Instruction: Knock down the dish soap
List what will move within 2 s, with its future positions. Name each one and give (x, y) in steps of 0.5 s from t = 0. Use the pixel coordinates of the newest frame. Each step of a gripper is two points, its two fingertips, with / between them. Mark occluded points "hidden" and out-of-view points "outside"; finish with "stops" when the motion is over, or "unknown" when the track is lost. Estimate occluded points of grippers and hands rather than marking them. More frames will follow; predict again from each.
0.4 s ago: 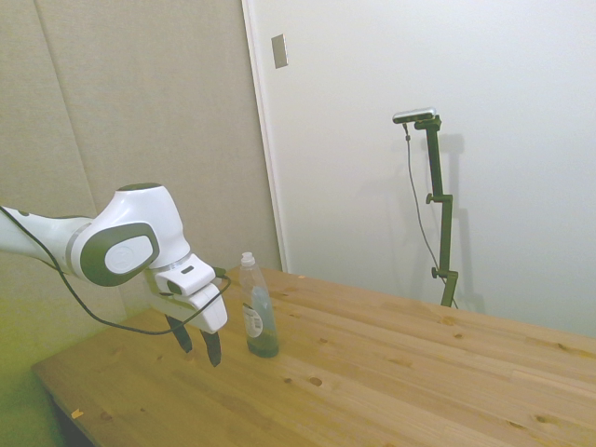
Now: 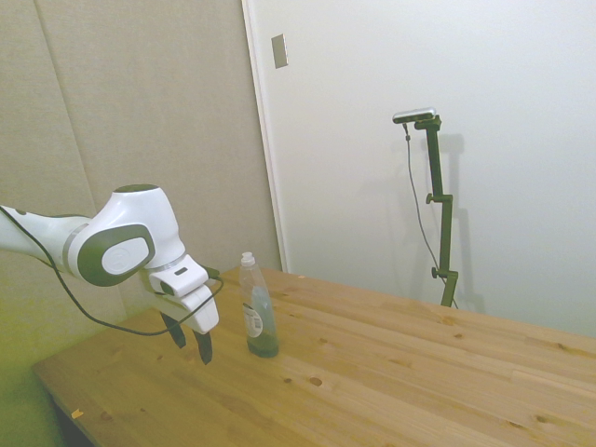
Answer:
clear dish soap bottle: (258, 310) (258, 310) (265, 306) (271, 303) (277, 300)
gripper: (202, 354)/(181, 339) (202, 332)/(188, 320) (223, 315)/(218, 311) (250, 302)/(250, 302) (277, 286)/(277, 286)

